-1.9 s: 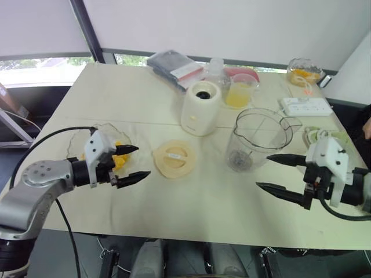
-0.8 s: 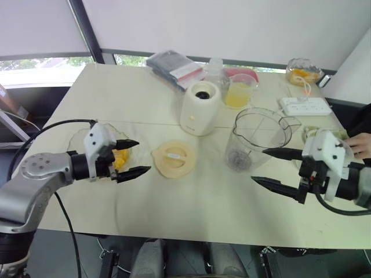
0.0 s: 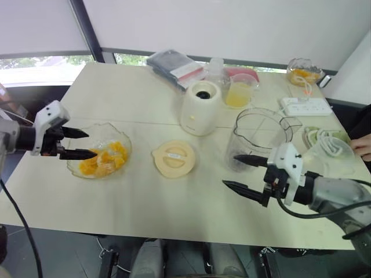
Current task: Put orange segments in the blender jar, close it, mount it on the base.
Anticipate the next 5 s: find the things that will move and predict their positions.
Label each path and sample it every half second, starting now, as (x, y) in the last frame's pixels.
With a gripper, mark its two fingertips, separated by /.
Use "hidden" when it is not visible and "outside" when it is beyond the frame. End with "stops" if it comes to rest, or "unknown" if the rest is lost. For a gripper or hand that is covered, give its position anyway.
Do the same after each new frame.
left gripper: (89, 136)/(97, 154) (92, 155)/(100, 171) (101, 148)/(111, 162) (110, 142)/(123, 153) (109, 143)/(122, 152) (109, 144)/(121, 151) (108, 145)/(120, 149) (113, 145)/(124, 148) (115, 145)/(126, 147) (117, 145)/(126, 147) (119, 147)/(125, 148)
right gripper: (233, 157)/(222, 181) (227, 162)/(213, 185) (224, 162)/(211, 185) (222, 162)/(210, 185) stops

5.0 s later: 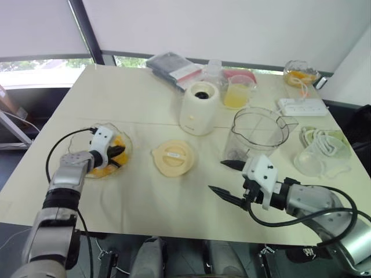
orange segment: (118, 144) (118, 146) (119, 147) (119, 148) (120, 147) (119, 147) (119, 148) (116, 139) (130, 108) (200, 56) (278, 55)
left gripper: (119, 147)/(125, 148) (115, 144)/(124, 147) (111, 141)/(123, 145) (113, 142)/(127, 147) (119, 147)/(129, 150) (121, 148)/(126, 150) (122, 150)/(125, 152) (119, 138)/(121, 139) (135, 106)/(137, 107) (205, 56)/(206, 58) (281, 54)/(283, 59)
right gripper: (220, 162)/(208, 186) (218, 161)/(206, 185) (216, 160)/(205, 184) (214, 161)/(203, 184) (215, 162)/(203, 185) (215, 161)/(203, 185) (215, 161)/(203, 185) (214, 161)/(203, 185) (214, 159)/(204, 183) (223, 157)/(210, 178) (235, 159)/(219, 178)

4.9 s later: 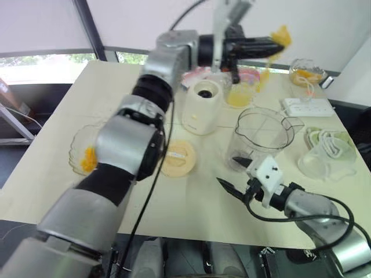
orange segment: (278, 44) (276, 100) (257, 147) (244, 163) stops
left gripper: (282, 43)/(284, 47) (277, 100)/(278, 104) (271, 123)/(272, 139) (267, 113)/(272, 136) (261, 75)/(270, 97) (203, 120)/(213, 139) (199, 133)/(209, 154) (196, 137)/(206, 158) stops
right gripper: (232, 158)/(216, 177) (249, 164)/(229, 181) (269, 160)/(244, 175) (282, 155)/(255, 169) (290, 159)/(263, 171) (339, 165)/(303, 166) (357, 173)/(328, 170) (358, 174)/(335, 172) (353, 169)/(332, 170) (350, 164)/(335, 165) (349, 163)/(338, 165)

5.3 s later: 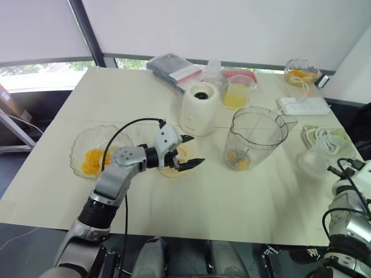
clear plastic measuring cup: (327, 156) (326, 156) (323, 153) (326, 153) (328, 153) (338, 129) (343, 100) (330, 81) (317, 90) (315, 93) (313, 96)
left gripper: (194, 138)/(205, 159) (194, 138)/(205, 159) (195, 138)/(205, 160) (194, 138)/(205, 160) (194, 138)/(205, 160) (196, 133)/(207, 155) (199, 129)/(209, 151) (202, 128)/(211, 150) stops
right gripper: (348, 162)/(341, 164) (350, 162)/(341, 164) (352, 160)/(339, 161) (354, 157)/(344, 159) (354, 154)/(349, 156) (363, 131)/(358, 134) (369, 104)/(366, 107) (362, 82)/(358, 86) (352, 87)/(348, 91) (348, 84)/(345, 88) (342, 82)/(340, 86)

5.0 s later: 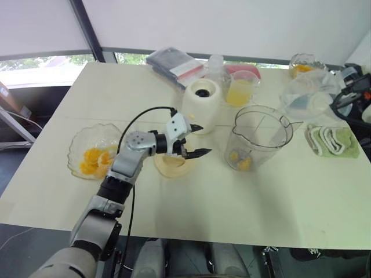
clear plastic measuring cup: (314, 96) (310, 101) (310, 104) (312, 106) (314, 108) (328, 107) (350, 137) (347, 166) (344, 170) (344, 167) (342, 167)
left gripper: (203, 128)/(212, 149) (203, 128)/(212, 149) (204, 128)/(212, 150) (204, 128)/(212, 150) (204, 128)/(212, 150) (205, 129)/(213, 150) (206, 132)/(214, 154) (200, 139)/(210, 161) (197, 140)/(207, 162) stops
right gripper: (343, 82)/(340, 86) (336, 81)/(334, 85) (337, 84)/(335, 88) (338, 87)/(337, 91) (340, 90)/(339, 94) (360, 105)/(356, 109) (370, 143)/(368, 147) (370, 171)/(366, 174) (369, 175)/(365, 177) (370, 175)/(363, 178) (369, 178)/(356, 182)

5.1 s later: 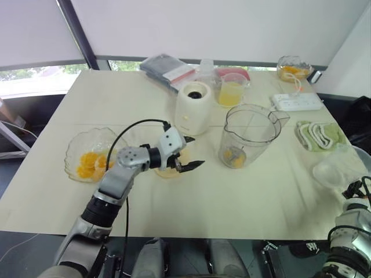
clear plastic measuring cup: (341, 167) (341, 167) (341, 167) (343, 168) (344, 169) (344, 170) (346, 172) stops
left gripper: (195, 139)/(205, 162) (196, 139)/(205, 162) (199, 137)/(208, 158) (189, 133)/(198, 153) (177, 127)/(185, 148) (171, 137)/(172, 156) (172, 146)/(169, 164) (175, 150)/(172, 167) (176, 151)/(174, 162) (177, 151)/(176, 160) (177, 151)/(177, 158)
right gripper: (369, 179)/(355, 182) (370, 184)/(358, 187) (354, 189)/(330, 181) (330, 176)/(304, 169) (306, 159)/(282, 156) (262, 158)/(244, 166) (243, 156)/(227, 168) (240, 156)/(223, 168) (241, 159)/(223, 170) (239, 160)/(222, 171) (239, 161)/(221, 172)

